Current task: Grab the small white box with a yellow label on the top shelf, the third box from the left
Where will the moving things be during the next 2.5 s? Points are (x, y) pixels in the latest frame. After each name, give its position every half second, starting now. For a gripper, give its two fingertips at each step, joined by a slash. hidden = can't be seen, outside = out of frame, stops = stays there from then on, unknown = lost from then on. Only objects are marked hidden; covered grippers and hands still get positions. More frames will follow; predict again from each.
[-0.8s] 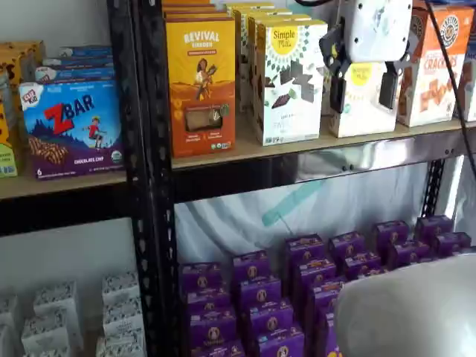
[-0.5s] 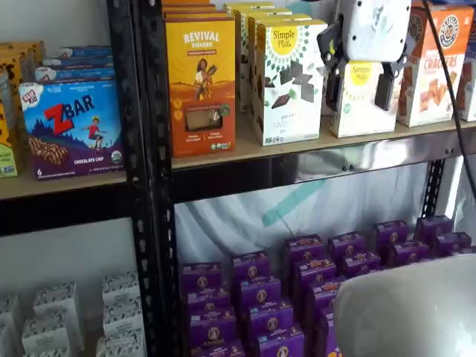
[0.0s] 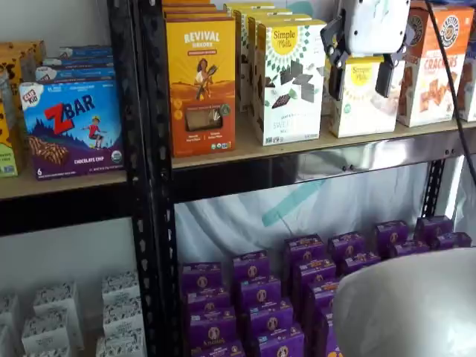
robot gripper: (337, 100)/(383, 96) (342, 86)/(386, 83) (345, 86)/(387, 81) (347, 84)/(388, 79) (349, 81)/(389, 76) (350, 78)/(390, 74)

